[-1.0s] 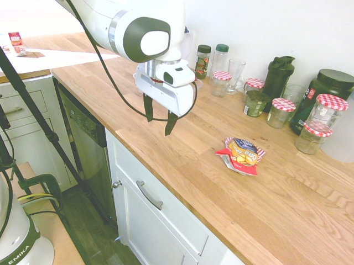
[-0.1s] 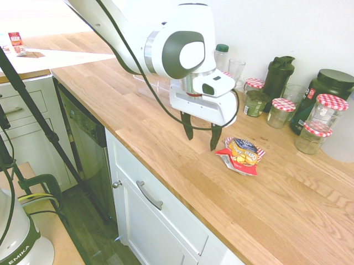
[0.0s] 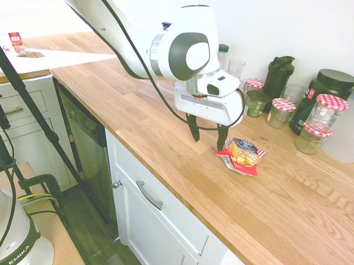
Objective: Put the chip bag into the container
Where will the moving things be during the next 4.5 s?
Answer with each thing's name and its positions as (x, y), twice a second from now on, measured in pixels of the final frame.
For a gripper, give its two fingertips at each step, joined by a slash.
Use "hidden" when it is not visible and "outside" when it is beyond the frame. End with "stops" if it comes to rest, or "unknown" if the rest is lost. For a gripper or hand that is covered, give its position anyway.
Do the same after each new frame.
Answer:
red BBQ chip bag: (242, 156) (245, 158) (245, 158) (244, 158) (243, 158) (239, 151) (217, 100) (184, 72) (165, 76) (161, 84)
gripper: (221, 148)/(199, 139) (240, 148)/(217, 140) (246, 159)/(222, 152) (245, 161)/(225, 155) (238, 159)/(230, 157) (228, 147)/(228, 147) (210, 87)/(210, 87) (173, 58)/(173, 58) (158, 67)/(158, 67) (157, 75)/(157, 75)

